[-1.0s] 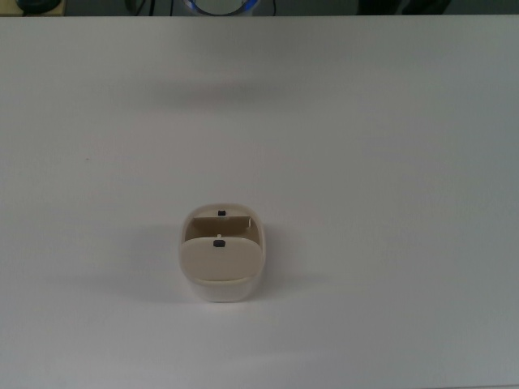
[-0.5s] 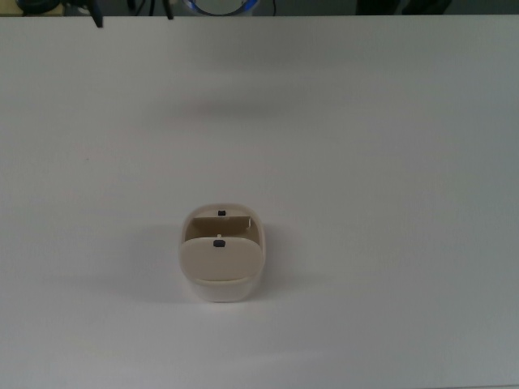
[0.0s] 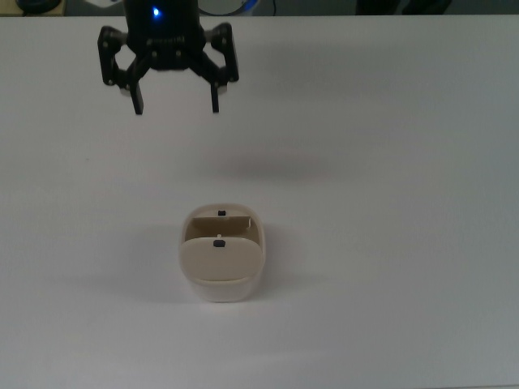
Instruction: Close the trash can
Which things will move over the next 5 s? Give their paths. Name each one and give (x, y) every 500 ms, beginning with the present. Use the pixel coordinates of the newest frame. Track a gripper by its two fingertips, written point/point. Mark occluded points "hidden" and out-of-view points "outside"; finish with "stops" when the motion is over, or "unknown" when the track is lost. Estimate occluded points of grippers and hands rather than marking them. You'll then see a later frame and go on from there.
white trash can lid: (221, 259) (221, 259) (221, 259) (221, 259) (221, 250) (221, 243) stops
gripper: (142, 112)/(212, 111) (157, 191)/(227, 198) (172, 229)/(229, 237) (192, 247)/(210, 250) (205, 244)/(206, 244) (220, 213)/(221, 213) (226, 216)/(227, 216) (225, 215)/(226, 215) (188, 158)/(214, 159) (136, 67)/(198, 68) (131, 58)/(196, 59)

